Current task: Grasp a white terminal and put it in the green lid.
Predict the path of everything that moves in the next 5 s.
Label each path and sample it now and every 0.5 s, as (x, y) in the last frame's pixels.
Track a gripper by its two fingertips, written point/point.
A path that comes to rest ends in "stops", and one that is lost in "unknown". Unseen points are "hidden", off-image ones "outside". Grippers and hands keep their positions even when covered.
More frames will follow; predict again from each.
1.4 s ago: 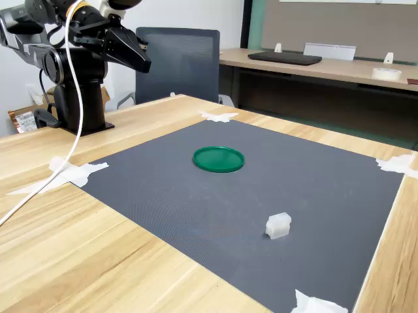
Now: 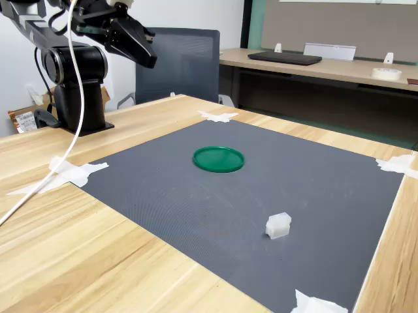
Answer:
white terminal block: (278, 225) (278, 225) (278, 225) (278, 225) (278, 225) (278, 225) (278, 225) (278, 225) (278, 225) (277, 224) (287, 199)
black robot gripper: (152, 63)/(154, 61) (177, 80)/(179, 77) (203, 96)/(205, 93) (231, 114)/(227, 107) (260, 131)/(248, 121) (290, 148)/(269, 134) (302, 185)/(281, 161) (288, 226)/(270, 199) (284, 242)/(268, 212) (280, 237)/(272, 223) (290, 208)/(285, 198)

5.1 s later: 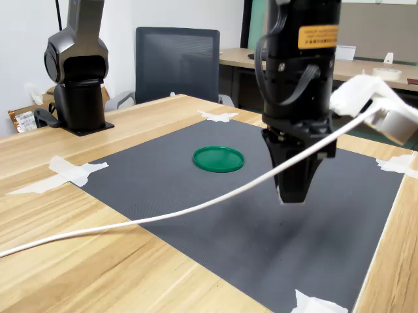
white terminal block: (290, 193) (261, 158) (232, 123) (210, 103) (217, 105) (217, 125) (213, 138) (210, 149) stops
black robot gripper: (293, 201)/(287, 192) (264, 164)/(258, 157) (235, 127)/(230, 122) (213, 106)/(208, 102) (220, 108)/(214, 105) (221, 124)/(215, 119) (225, 115)/(216, 110) (224, 110)/(213, 104) (206, 118)/(195, 114) (207, 116)/(198, 114) (199, 101)/(192, 101)

